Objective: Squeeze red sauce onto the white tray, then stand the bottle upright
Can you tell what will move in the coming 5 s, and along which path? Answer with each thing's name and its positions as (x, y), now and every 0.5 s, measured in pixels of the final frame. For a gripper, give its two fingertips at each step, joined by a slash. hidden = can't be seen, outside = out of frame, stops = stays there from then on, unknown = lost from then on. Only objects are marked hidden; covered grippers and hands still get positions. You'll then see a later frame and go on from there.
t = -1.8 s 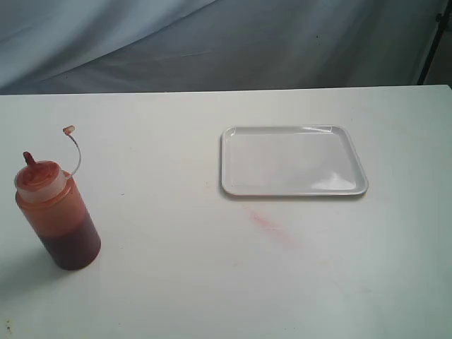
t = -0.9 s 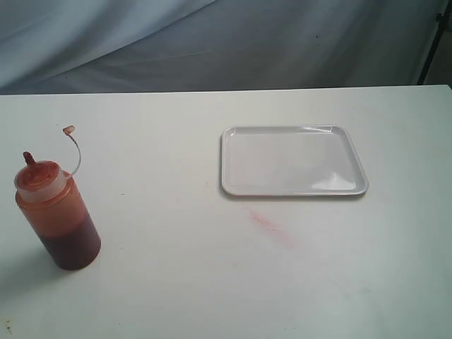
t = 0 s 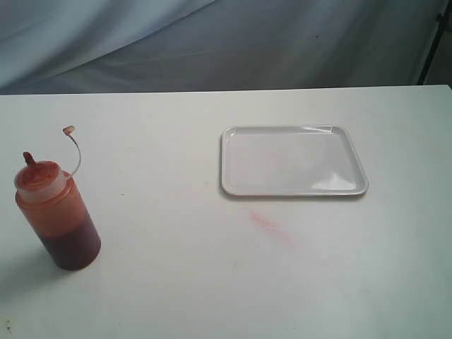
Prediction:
robot's left gripper: outside outside outside outside outside outside outside outside (1, 224)/(1, 224) outside/(7, 245) outside/(47, 261)

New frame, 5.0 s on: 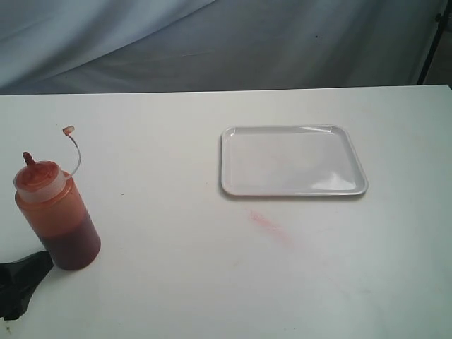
red sauce squeeze bottle: (59, 216) (59, 216) (59, 216) (59, 216) (59, 216) (59, 216) (62, 212) (62, 211) (61, 211) (63, 209) (66, 204)
robot's left gripper: outside/(47, 261) outside/(46, 262) outside/(46, 261) outside/(57, 262) (29, 275)/(85, 277) (42, 260)/(95, 269) (54, 248)/(104, 261) (53, 240)/(93, 250) (53, 239)/(93, 250) (44, 243)/(98, 258) (44, 232)/(99, 240)

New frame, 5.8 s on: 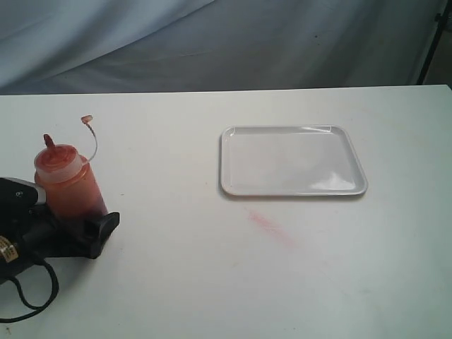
red sauce squeeze bottle: (72, 196) (77, 194) (77, 191) (80, 188) (82, 183) (81, 147) (106, 103) (132, 119) (152, 112) (182, 103) (213, 120)
robot's left gripper: (66, 206)/(116, 220) (67, 213)/(116, 231) (68, 204)/(118, 222) (83, 206)/(115, 220) (87, 200)/(118, 218) (85, 160)/(118, 183) (120, 112)/(149, 140) (132, 115)/(158, 147) (139, 100)/(161, 138) (160, 96)/(175, 134) (186, 112)/(195, 151)
robot's right gripper: outside outside outside outside outside outside outside outside outside outside (447, 236)/(447, 236)

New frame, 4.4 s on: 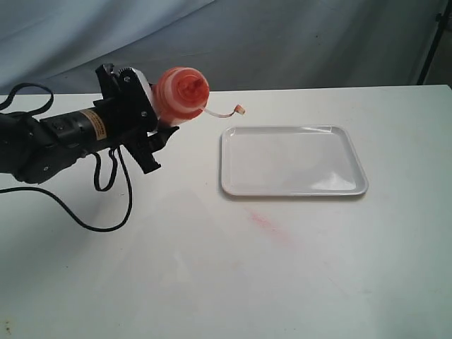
red sauce squeeze bottle: (174, 98) (213, 122) (210, 112) (222, 101) (233, 89) (239, 85) (240, 85) (248, 83) (243, 63) (249, 71) (241, 86)
robot's left gripper: (159, 90)/(176, 128) (187, 112)/(197, 152) (177, 109)/(187, 148) (191, 104)/(203, 143) (193, 70)/(204, 109) (201, 86)/(206, 122) (197, 89)/(200, 125) (206, 68)/(203, 108) (193, 32)/(187, 73) (213, 31)/(201, 71) (208, 52)/(193, 91)
robot's right gripper: outside outside (425, 243)/(425, 243) (371, 219)/(371, 219) (340, 115)/(340, 115) (335, 40)/(346, 32) (295, 109)/(323, 77) (300, 113)/(327, 80) (301, 113)/(329, 80) (320, 128)/(350, 99) (296, 131)/(323, 104)

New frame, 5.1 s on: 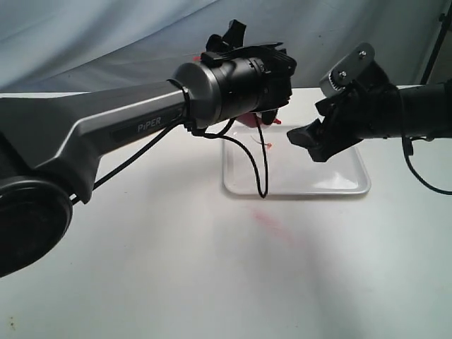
red sauce squeeze bottle: (238, 89) (249, 115) (249, 117) (249, 117) (248, 115) (248, 115) (246, 113) (240, 109) (255, 105) (260, 103) (263, 101)
robot's left gripper: (211, 61)/(196, 99) (216, 73)/(200, 113) (219, 80)/(202, 118) (221, 77)/(204, 116) (222, 76)/(205, 114) (223, 75)/(206, 114) (224, 75)/(207, 114) (214, 70)/(198, 108) (232, 62)/(213, 100) (238, 58)/(218, 96) (244, 54)/(223, 92)
robot's right gripper: (290, 137)/(316, 111) (281, 154)/(303, 128) (264, 148)/(283, 118) (260, 146)/(283, 113) (261, 147)/(293, 107) (258, 139)/(289, 97) (265, 144)/(291, 103) (295, 119)/(318, 95) (303, 109)/(315, 90) (267, 112)/(276, 81) (253, 117)/(265, 90)

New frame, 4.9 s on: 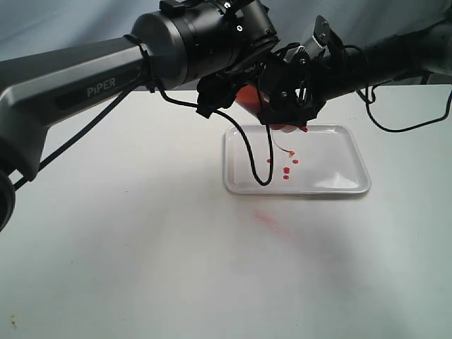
red sauce squeeze bottle: (263, 101) (265, 99) (266, 101) (265, 100) (261, 95) (258, 89) (254, 84) (251, 79) (250, 79) stops
robot's left gripper: (243, 55)/(222, 93) (247, 52)/(226, 90) (249, 52)/(227, 90) (248, 53)/(227, 91) (248, 44)/(223, 81) (246, 33)/(222, 70) (241, 28)/(219, 66) (239, 30)/(217, 67) (239, 29)/(217, 67) (239, 30)/(217, 68) (236, 35)/(215, 72)
robot's right gripper: (257, 118)/(268, 90) (253, 113)/(262, 92) (255, 117)/(263, 95) (254, 117)/(262, 96) (250, 108)/(260, 87) (250, 101)/(262, 81) (240, 98)/(258, 71) (228, 101)/(252, 67) (228, 102)/(252, 67) (234, 102)/(250, 75) (232, 104)/(247, 77)

